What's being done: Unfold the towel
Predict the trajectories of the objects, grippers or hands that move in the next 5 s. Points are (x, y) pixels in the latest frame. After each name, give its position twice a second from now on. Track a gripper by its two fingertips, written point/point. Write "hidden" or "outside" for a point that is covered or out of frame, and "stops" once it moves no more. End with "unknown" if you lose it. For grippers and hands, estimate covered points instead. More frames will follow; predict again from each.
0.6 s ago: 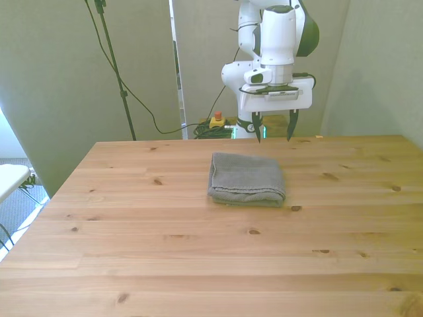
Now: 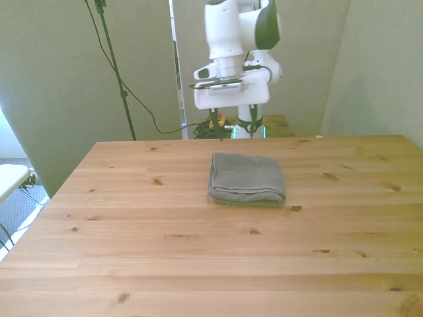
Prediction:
gray towel: (247, 180) (247, 180) (247, 180) (247, 180) (247, 180) (249, 178) (258, 174) (270, 177) (283, 179) (291, 182) (291, 187)
gripper: (228, 137)/(256, 135) (201, 153)/(226, 149) (207, 162)/(230, 154) (209, 165)/(230, 159) (212, 167)/(225, 163) (222, 159)/(223, 158) (262, 127)/(262, 127) (289, 132)/(289, 132) (315, 135)/(315, 135) (333, 140)/(333, 140) (345, 143)/(347, 136)

